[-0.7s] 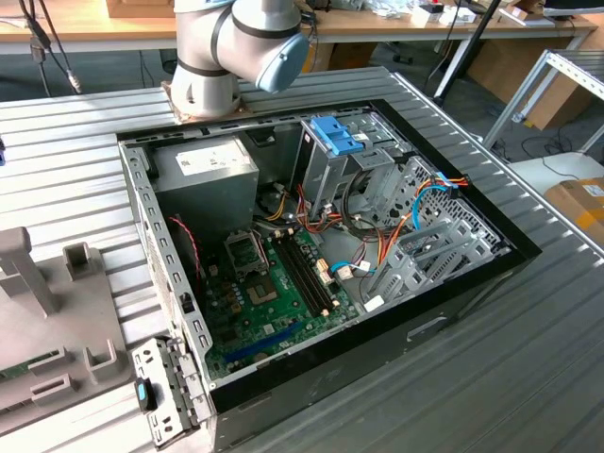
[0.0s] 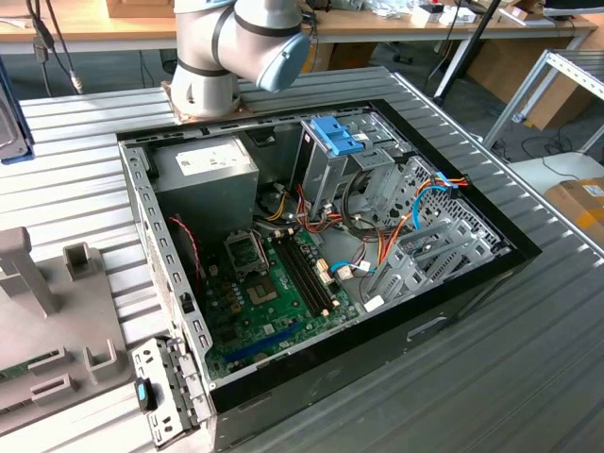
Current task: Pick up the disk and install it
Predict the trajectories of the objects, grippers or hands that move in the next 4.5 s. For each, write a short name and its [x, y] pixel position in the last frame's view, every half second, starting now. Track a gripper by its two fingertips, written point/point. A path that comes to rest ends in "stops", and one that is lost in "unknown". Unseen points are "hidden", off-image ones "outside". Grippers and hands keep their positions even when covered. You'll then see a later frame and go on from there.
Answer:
hard disk in blue caddy: [2, 99] [6, 88] [11, 78] [17, 74] [25, 71] [34, 67] [45, 64] [61, 61] [83, 59] [109, 56]
gripper: outside outside outside outside outside outside outside [2, 2]/[7, 19] outside/[45, 15] outside/[66, 13]

